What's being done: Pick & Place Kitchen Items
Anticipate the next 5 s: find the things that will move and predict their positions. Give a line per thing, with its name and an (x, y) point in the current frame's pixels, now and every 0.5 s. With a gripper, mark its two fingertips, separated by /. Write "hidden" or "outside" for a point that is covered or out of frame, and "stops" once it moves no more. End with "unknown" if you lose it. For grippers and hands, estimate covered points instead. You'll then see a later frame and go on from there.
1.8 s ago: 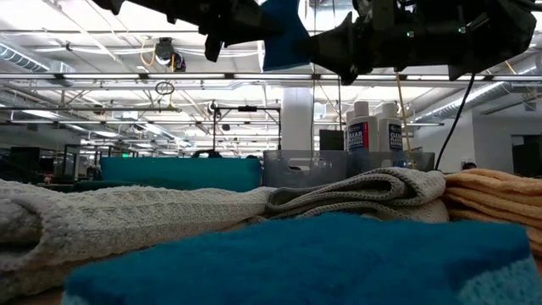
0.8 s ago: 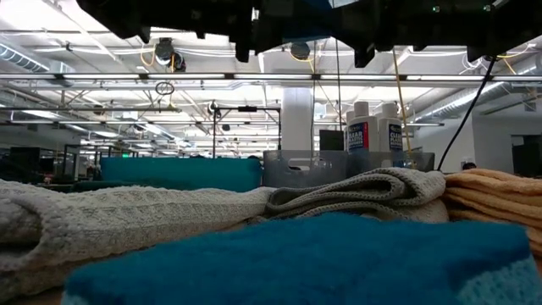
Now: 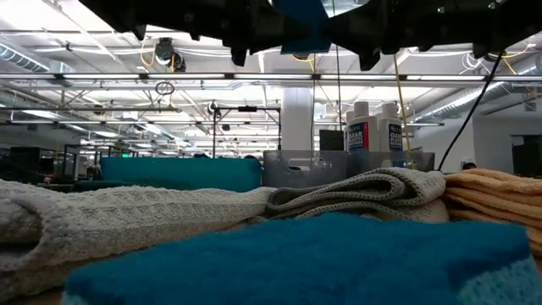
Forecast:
blue wavy sponge: (302, 17) (302, 25) (301, 32) (300, 38) (300, 42) (300, 75) (299, 115) (299, 156) (304, 170) (308, 180) (308, 180)
robot's left gripper: (308, 36)/(309, 34) (304, 57)/(305, 56) (305, 55)/(306, 53) (305, 56)/(305, 56) (305, 59)/(305, 59) (290, 55)/(296, 40) (281, 51)/(288, 31) (281, 52)/(288, 32) (280, 54)/(287, 34) stops
robot's right gripper: (332, 30)/(331, 33) (346, 0)/(340, 18) (336, 8)/(331, 26) (322, 8)/(320, 24) (310, 16)/(310, 19) (309, 40)/(309, 40) (308, 93)/(308, 93) (305, 122)/(305, 123) (311, 133)/(313, 130) (308, 121)/(313, 114) (325, 78)/(327, 78)

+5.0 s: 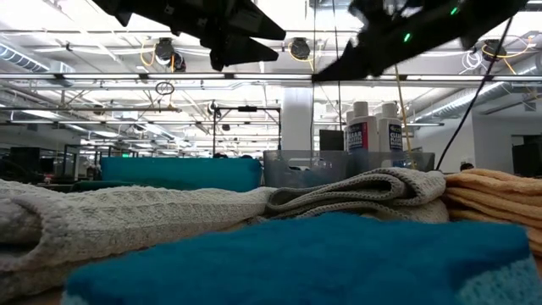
off-white folded towel: (119, 230) (119, 230) (119, 230) (119, 230) (119, 230) (119, 230) (119, 230) (119, 230) (118, 229) (114, 224) (112, 221)
robot's left gripper: (280, 56)/(287, 36) (280, 41)/(286, 15) (266, 16)/outside (276, 31)/(282, 10) (264, 13)/outside (223, 67)/(219, 35) (67, 139)/(32, 111) (39, 210)/(8, 206) (32, 231)/(6, 233) (28, 231)/(20, 233) (53, 200)/(52, 200)
robot's right gripper: (325, 78)/(327, 78) (354, 21)/(353, 28) (360, 36)/(358, 44) (370, 4)/(364, 14) (361, 21)/(356, 31) outside/(362, 5) (369, 6)/(363, 16) stops

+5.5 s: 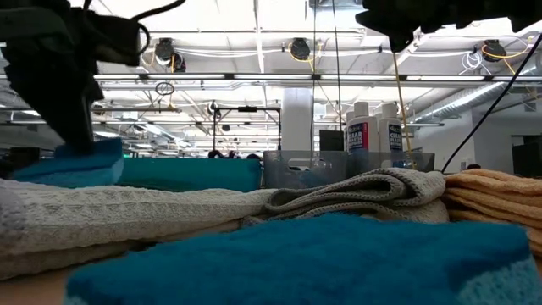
blue rectangular sponge: (73, 168) (205, 41) (244, 45) (277, 57) (306, 50) (349, 41) (351, 41) (340, 43) (338, 46) (331, 51) (299, 105)
robot's left gripper: (89, 158)/(89, 158) (204, 34)/(204, 34) (251, 43)/(251, 43) (266, 45)/(266, 45) (279, 21)/(281, 19) outside (318, 23)/outside (319, 34)/(325, 12) (327, 35)/(329, 30) (305, 39)/(306, 39) (295, 88)/(295, 88)
robot's right gripper: (369, 9)/(364, 19) (351, 26)/(346, 37) (311, 23)/(306, 54) (295, 65)/(297, 83) (308, 62)/(307, 62) (357, 41)/(357, 41) (338, 63)/(338, 63) (336, 58)/(336, 58) (336, 60)/(336, 60) (344, 43)/(341, 51) outside/(370, 21)

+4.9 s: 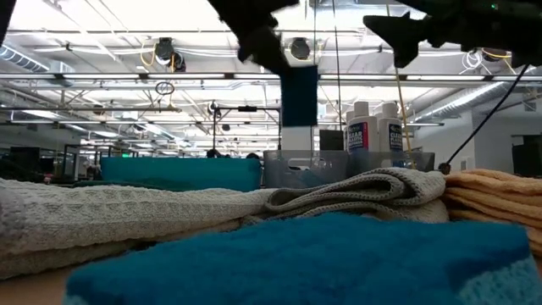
blue rectangular sponge: (299, 96) (301, 162) (304, 168) (296, 172) (290, 176) stops
blue wavy sponge: (301, 271) (301, 271) (301, 271) (301, 271) (301, 271) (301, 271) (301, 271) (294, 256) (275, 234) (263, 234) (265, 231)
gray folded towel: (359, 205) (359, 205) (359, 205) (359, 205) (359, 205) (359, 205) (359, 205) (359, 200) (358, 193) stops
robot's left gripper: (293, 79)/(293, 79) (296, 143)/(296, 144) (298, 152)/(298, 155) (286, 135)/(294, 141) (290, 109)/(298, 105) (283, 57)/outside (315, 136)/(175, 63) (340, 259)/(233, 201) (292, 172)/(272, 145) (270, 212)/(286, 204) (268, 232)/(284, 230)
robot's right gripper: outside/(369, 21) (384, 6)/(372, 27) (383, 8)/(372, 27) (383, 9)/(371, 28) (383, 9)/(371, 28) (383, 8)/(371, 28) outside/(377, 16) outside/(379, 17) (397, 1)/(382, 23) stops

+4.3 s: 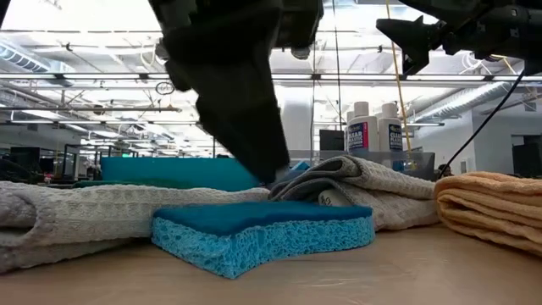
blue wavy sponge: (263, 235) (264, 232) (266, 230) (279, 148) (309, 64) (330, 35) (291, 43) (253, 39) (281, 39) (320, 43) (324, 46)
robot's left gripper: (271, 181)/(282, 164) (270, 230)/(288, 229) (261, 239)/(265, 237) (255, 168)/(255, 167) (326, 30)/(327, 29) (328, 34)/(329, 33) (287, 36)/(288, 36) (232, 42)/(233, 41) (278, 33)/(279, 33) (314, 37)/(315, 37) (317, 38)/(318, 38)
robot's right gripper: (397, 1)/(382, 22) (397, 2)/(382, 23) (396, 2)/(382, 23) (396, 2)/(382, 23) (392, 14)/(380, 34) (385, 51)/(375, 67) (388, 43)/(377, 61) (381, 44)/(373, 60) (381, 47)/(373, 63) (377, 43)/(369, 61) (347, 56)/(342, 73)

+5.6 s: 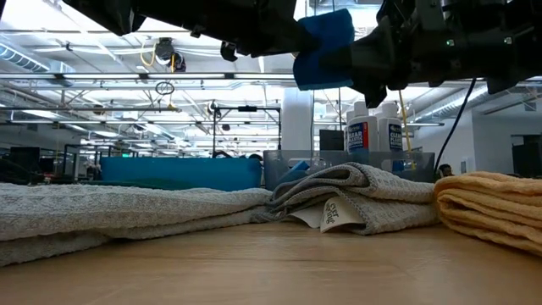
blue wavy sponge: (324, 50) (324, 53) (339, 46) (344, 64) (343, 62) (343, 60) (330, 69) (309, 109) (303, 150) (303, 160) (302, 169)
robot's left gripper: (317, 43)/(318, 43) (316, 45)/(319, 43) (314, 47)/(320, 43) (310, 31)/(323, 21) (328, 27)/outside (326, 64)/(334, 45) (307, 40)/(308, 39) (296, 105)/(296, 105) (290, 144)/(291, 143) (287, 133)/(299, 135) (239, 100)/(251, 90)
robot's right gripper: (332, 61)/(331, 69) (332, 67)/(332, 67) (345, 58)/(345, 58) (352, 75)/(352, 75) (355, 81)/(355, 81) (353, 76)/(353, 76) (356, 65)/(354, 68) (371, 52)/(368, 57) (373, 57)/(369, 60) stops

